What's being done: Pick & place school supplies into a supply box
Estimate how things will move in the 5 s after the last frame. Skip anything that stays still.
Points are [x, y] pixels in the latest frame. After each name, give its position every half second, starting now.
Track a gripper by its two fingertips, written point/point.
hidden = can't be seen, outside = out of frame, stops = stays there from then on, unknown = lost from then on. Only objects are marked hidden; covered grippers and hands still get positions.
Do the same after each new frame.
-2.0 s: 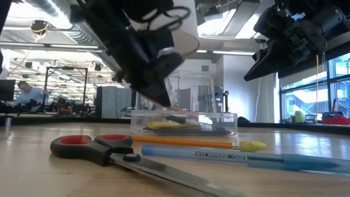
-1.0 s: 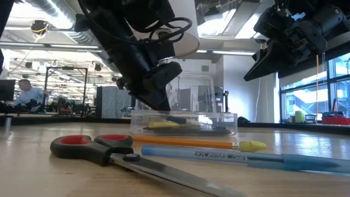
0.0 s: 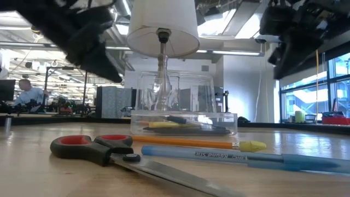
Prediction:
black pencil: hidden hidden hidden hidden hidden hidden [338, 143] [330, 144] stops
robot's left gripper: [119, 81]/[121, 81] [111, 97]/[112, 97] [113, 100]/[114, 100] stops
robot's right gripper: [283, 72]/[278, 78] outside outside outside outside outside outside outside outside outside outside

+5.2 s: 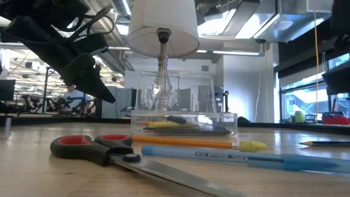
black pencil: [330, 144] [330, 144] [323, 143] [303, 142] [284, 140] [280, 140] stops
robot's right gripper: outside outside outside outside [333, 142]/[332, 142] [340, 144]/[332, 143] [338, 129]/[324, 129] [302, 98]/[292, 99] [308, 110]/[297, 110] [309, 116]/[298, 117] [310, 141]/[299, 139]

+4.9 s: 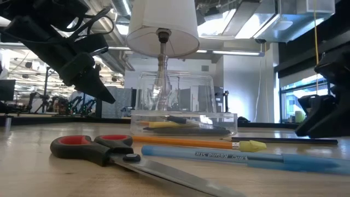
black pencil: [280, 140] [280, 140] [280, 140] [280, 140] [279, 140] [281, 139] [276, 119] [229, 82] [189, 92] [180, 109] [179, 116]
robot's right gripper: [310, 136]/[298, 135] [308, 150]/[299, 149] [310, 154]/[300, 151] [307, 155]/[303, 154] [305, 152]/[302, 151] [305, 145]/[303, 145] [301, 122]/[299, 122] [246, 84]/[244, 84] [208, 91]/[208, 91] [197, 111]/[197, 111] [196, 116]/[195, 116]

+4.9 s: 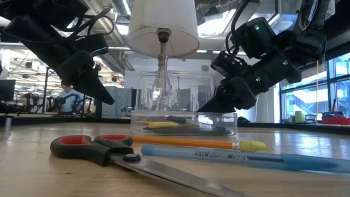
black pencil: [179, 114] [180, 125] stops
robot's right gripper: [196, 116]/[195, 116] [193, 108]/[193, 108] [229, 87]/[227, 88] [234, 76]/[231, 78] [229, 54]/[226, 58] [223, 24]/[214, 35] [227, 70]/[218, 74] [238, 114]/[227, 118] [255, 130]/[240, 129] [258, 164]/[244, 157] [250, 162]/[241, 156]

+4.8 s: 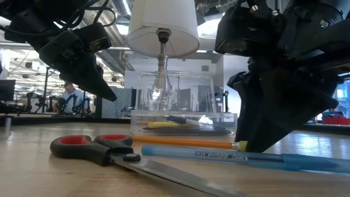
orange pencil with yellow eraser cap: [180, 142] [176, 143] [169, 143] [180, 140] [192, 101] [193, 97] [189, 108] [189, 113] [190, 118] stops
red and black scissors: [131, 160] [131, 160] [104, 166] stops
robot's right gripper: [252, 163]/[242, 156] [246, 160]/[241, 157] [243, 158]/[241, 156] [244, 141]/[242, 139] [242, 89]/[241, 89] [231, 101]/[231, 100] [220, 104]/[219, 104] [221, 120]/[221, 119] [222, 124]/[222, 123] [222, 119]/[221, 117] [221, 88]/[218, 88]

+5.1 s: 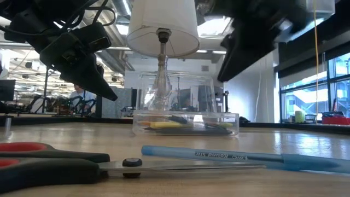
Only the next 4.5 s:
blue ballpoint pen: [249, 159] [249, 159] [249, 159] [249, 159] [249, 159] [246, 159] [241, 151] [222, 113] [202, 81] [193, 96]
robot's right gripper: [224, 80]/[220, 81] [258, 36]/[249, 44] [278, 76]/[266, 84] [290, 80]/[267, 95] [301, 155]/[275, 146] [297, 185]/[281, 173] [288, 174]/[283, 170] [272, 109]/[269, 108] [226, 80]/[225, 79] [205, 97]/[205, 96]

